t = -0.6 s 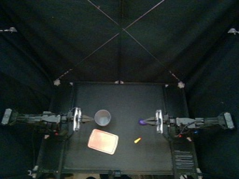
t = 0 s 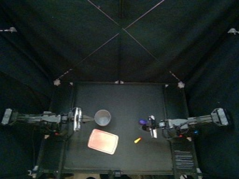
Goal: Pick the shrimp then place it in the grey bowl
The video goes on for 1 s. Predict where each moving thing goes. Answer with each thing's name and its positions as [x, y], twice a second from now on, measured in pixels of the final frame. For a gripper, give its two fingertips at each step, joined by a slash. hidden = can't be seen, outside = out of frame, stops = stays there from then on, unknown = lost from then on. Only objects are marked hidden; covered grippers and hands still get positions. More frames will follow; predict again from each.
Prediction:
right gripper: [142, 127]/[142, 129] [141, 130]/[142, 134] [137, 132]/[139, 140]

